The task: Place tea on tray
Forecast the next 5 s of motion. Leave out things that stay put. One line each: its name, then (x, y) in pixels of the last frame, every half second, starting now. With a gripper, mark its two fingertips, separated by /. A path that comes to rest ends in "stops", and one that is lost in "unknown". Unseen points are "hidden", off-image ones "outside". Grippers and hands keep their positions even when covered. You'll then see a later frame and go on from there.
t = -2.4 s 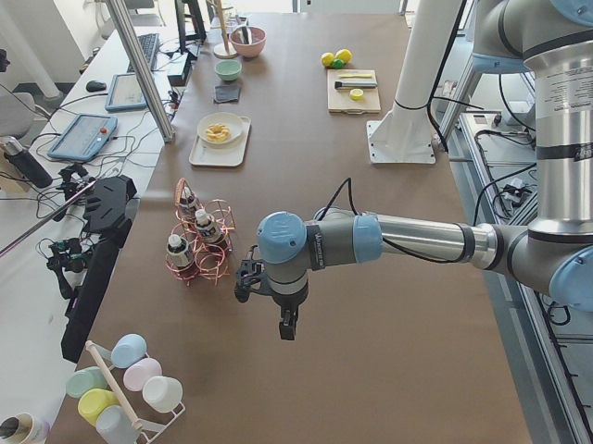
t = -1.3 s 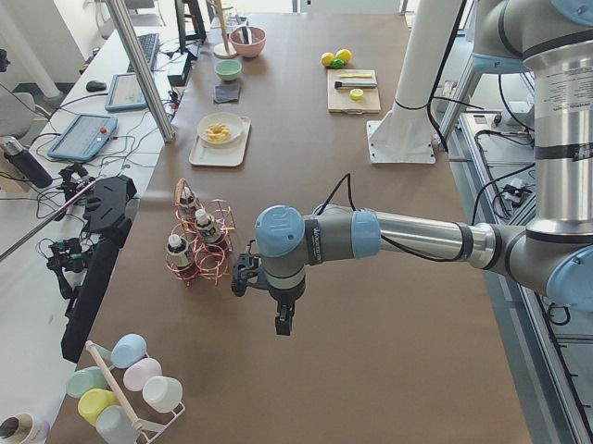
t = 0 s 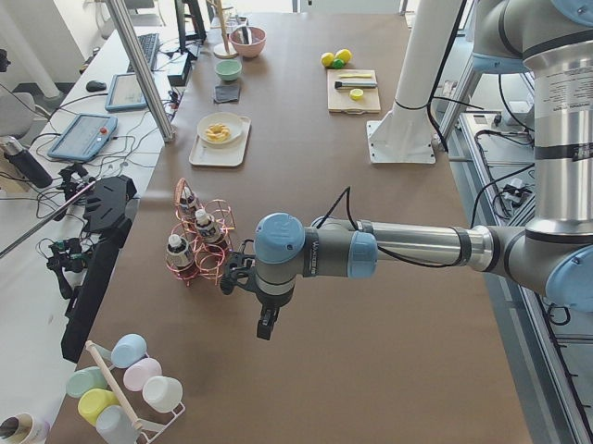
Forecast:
robot's left gripper: (267, 332)/(278, 297) (265, 306)/(277, 273) (240, 275)/(252, 244) (234, 253)/(246, 224) (234, 241)/(244, 214) (220, 228)/(228, 203) (214, 220)/(222, 199) (204, 220)/(213, 201) (202, 223)/(211, 206) (196, 224)/(205, 206) (194, 225)/(201, 209)

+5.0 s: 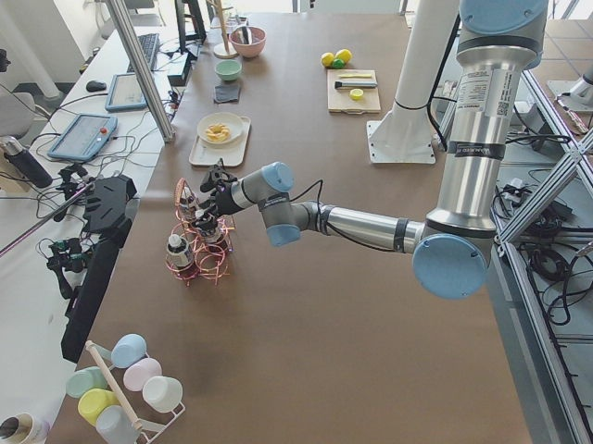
tea bottle with white cap: (210, 231) (210, 231) (210, 231) (210, 231) (209, 229) (207, 227) (205, 225) (216, 206) (224, 192) (245, 162) (277, 119)
robot's left gripper: (194, 225)/(201, 209) (194, 224)/(201, 208) (195, 224)/(202, 209) (198, 224)/(204, 209) (200, 221)/(204, 211) (199, 216)/(202, 207) (187, 213)/(191, 204) (197, 191)/(201, 181) (207, 165)/(212, 156) (228, 128)/(233, 120) (266, 102)/(271, 96)

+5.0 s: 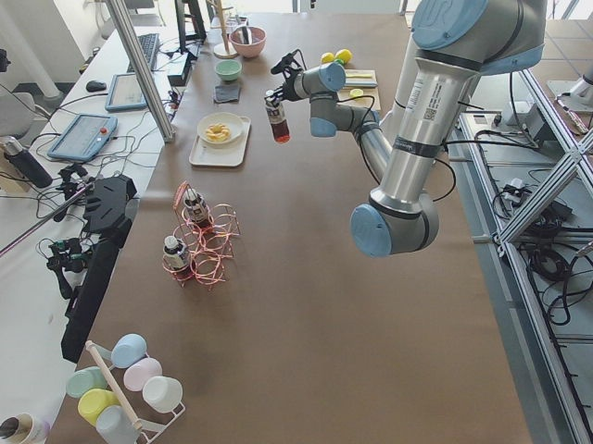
tea bottle with white cap: (277, 118) (284, 119) (291, 121) (296, 121) stops
robot's left gripper: (266, 102)/(271, 96) (289, 103)/(294, 98) (291, 105)/(295, 101) (290, 106)/(295, 102) (288, 109)/(297, 101) (292, 99)/(305, 86) (291, 92)/(306, 77) (264, 130)/(277, 112) (254, 199)/(266, 174) (258, 270)/(271, 243) (265, 293)/(275, 262)
robot's right gripper: (313, 12)/(309, 3) (313, 12)/(309, 3) (312, 11)/(309, 3) (313, 12)/(309, 3) (313, 12)/(309, 3) (313, 12)/(309, 3) (309, 9)/(304, 1) (304, 7)/outside (297, 6)/outside (292, 11)/(285, 5) (285, 21)/(278, 17)

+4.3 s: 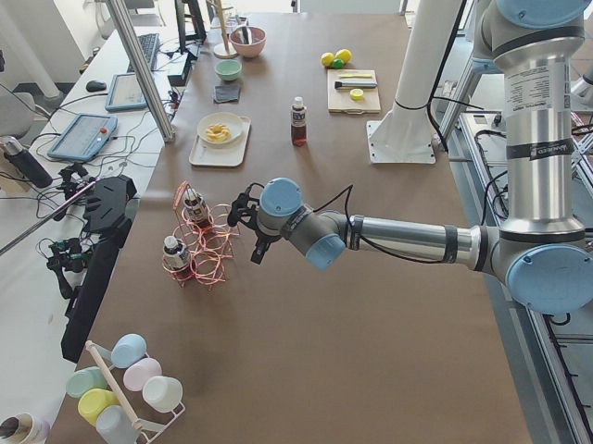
robot's left gripper: (258, 255)/(271, 228) (261, 287)/(273, 257) (270, 299)/(278, 267) (271, 300)/(279, 267) (271, 299)/(278, 267) (274, 302)/(281, 270) stops
robot's right gripper: (293, 10)/(286, 3) (287, 16)/(280, 11) (281, 34)/(273, 30) (292, 57)/(279, 55) (308, 77)/(291, 76) (321, 95)/(304, 91) (317, 100)/(300, 93) (310, 99)/(295, 92) (306, 104)/(291, 96) stops

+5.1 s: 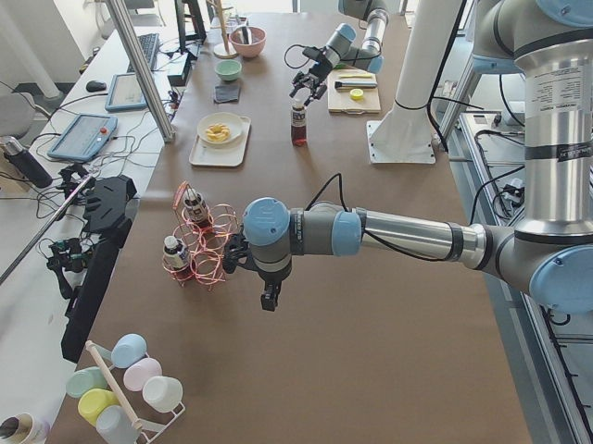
tea bottle with white cap: (298, 123) (298, 122) (297, 122) (294, 121) (274, 116) (254, 112) (228, 129) (219, 137) stops
robot's left gripper: (274, 304)/(283, 271) (274, 303)/(283, 271) (274, 303)/(283, 271) (273, 302)/(283, 269) (278, 305)/(287, 272) (284, 312)/(291, 278) (286, 314)/(293, 281) stops
robot's right gripper: (304, 107)/(291, 99) (303, 107)/(291, 100) (298, 106)/(293, 103) (292, 99)/(287, 96) (268, 89)/(264, 85) (232, 99)/(229, 95) (213, 113)/(211, 109) (210, 120)/(208, 116) (210, 121)/(208, 116) (209, 116)/(205, 105) (211, 88)/(208, 81)

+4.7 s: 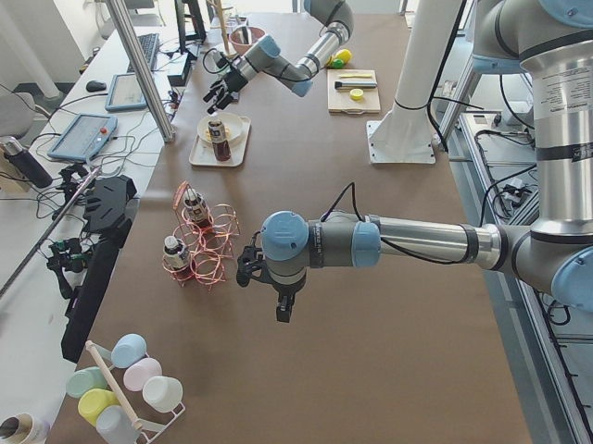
robot's right gripper: (206, 104)/(202, 94) (226, 73)/(223, 67) (256, 44)/(255, 38) (294, 26)/(294, 19) (313, 19)/(316, 10) (312, 10)/(313, 1) (300, 7)/outside stops

